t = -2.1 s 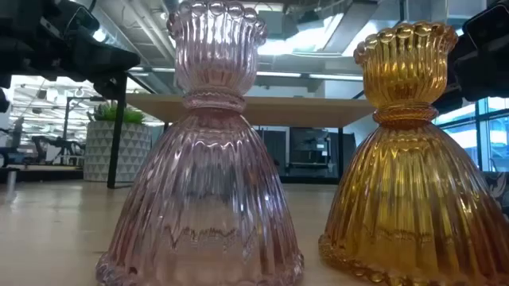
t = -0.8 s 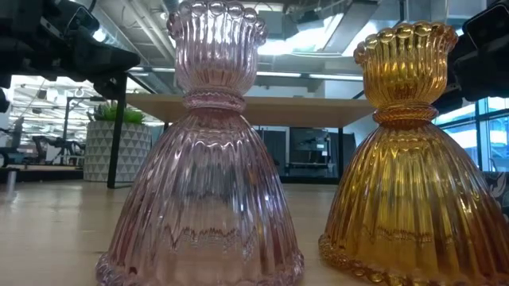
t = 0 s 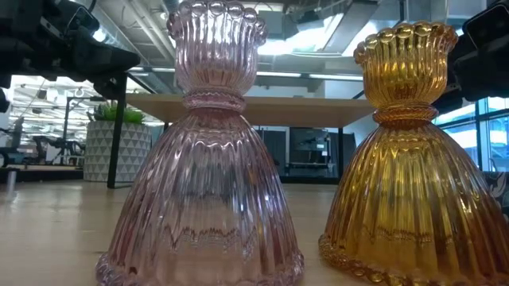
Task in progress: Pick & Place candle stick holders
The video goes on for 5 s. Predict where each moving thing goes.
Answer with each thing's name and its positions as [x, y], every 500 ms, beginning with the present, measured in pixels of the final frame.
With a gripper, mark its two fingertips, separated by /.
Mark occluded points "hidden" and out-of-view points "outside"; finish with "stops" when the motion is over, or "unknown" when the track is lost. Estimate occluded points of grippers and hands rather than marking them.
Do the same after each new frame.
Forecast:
robot's left gripper: [138, 61]/[138, 60] [138, 61]/[138, 60] [138, 10]/[137, 9] outside outside outside outside outside outside outside outside
robot's right gripper: [457, 67]/[457, 67] [457, 67]/[457, 67] [455, 56]/[455, 56] [453, 35]/[453, 35] outside outside outside outside outside outside outside

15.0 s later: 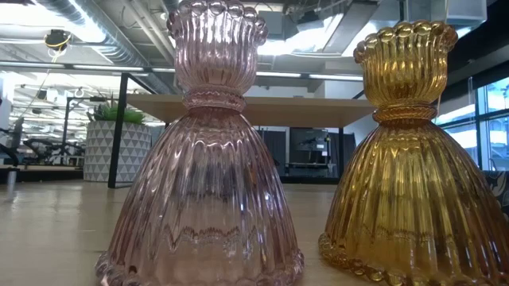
blue patterned cup: hidden hidden hidden [461, 93] [380, 102] [341, 52] [296, 37] [268, 43] [257, 64] [248, 81] [245, 91]
robot's left gripper: outside outside outside outside outside outside [159, 0]/[159, 0] outside outside stops
robot's right gripper: outside outside outside [469, 117]/[459, 108] [389, 123]/[384, 118] [345, 64]/[345, 73] [283, 49]/[291, 57] [249, 47]/[260, 61] [245, 77]/[258, 88] [235, 88]/[248, 98] [235, 90]/[249, 99]

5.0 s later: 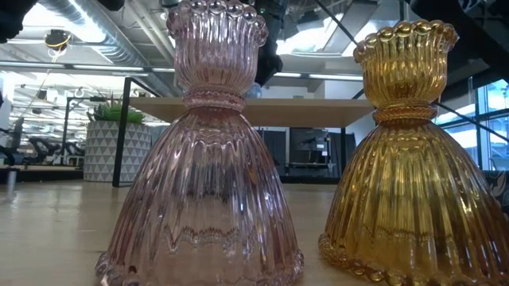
blue patterned cup: [245, 91] [245, 92] [245, 92] [245, 92] [245, 92] [247, 92] [256, 92] [266, 93] stops
wooden shelf with black metal frame: [267, 121] [267, 121] [267, 121] [267, 121] [267, 121] [269, 121] [278, 121] [288, 122] stops
robot's left gripper: outside outside outside [154, 12]/[154, 11] [133, 66]/[133, 66] [125, 98]/[125, 98] [149, 105]/[149, 105] [157, 76]/[157, 76] [155, 4]/[155, 3] outside outside
robot's right gripper: [236, 90]/[249, 98] [223, 19]/[234, 39] outside outside outside outside outside outside outside outside outside

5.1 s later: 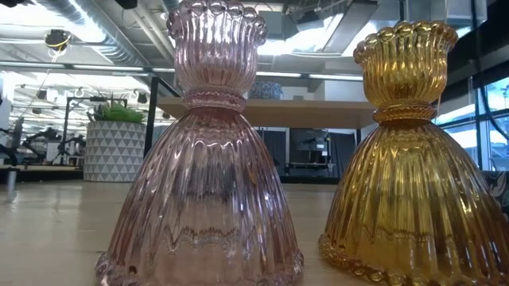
robot's left gripper: outside outside outside outside outside outside [226, 51]/[228, 49] [242, 94]/[244, 94] [248, 91]/[250, 90] [249, 90]/[251, 90] [246, 39]/[243, 33]
robot's right gripper: outside outside outside outside/[312, 17] outside/[313, 19] outside/[313, 19] outside/[312, 16] outside/[317, 9] stops

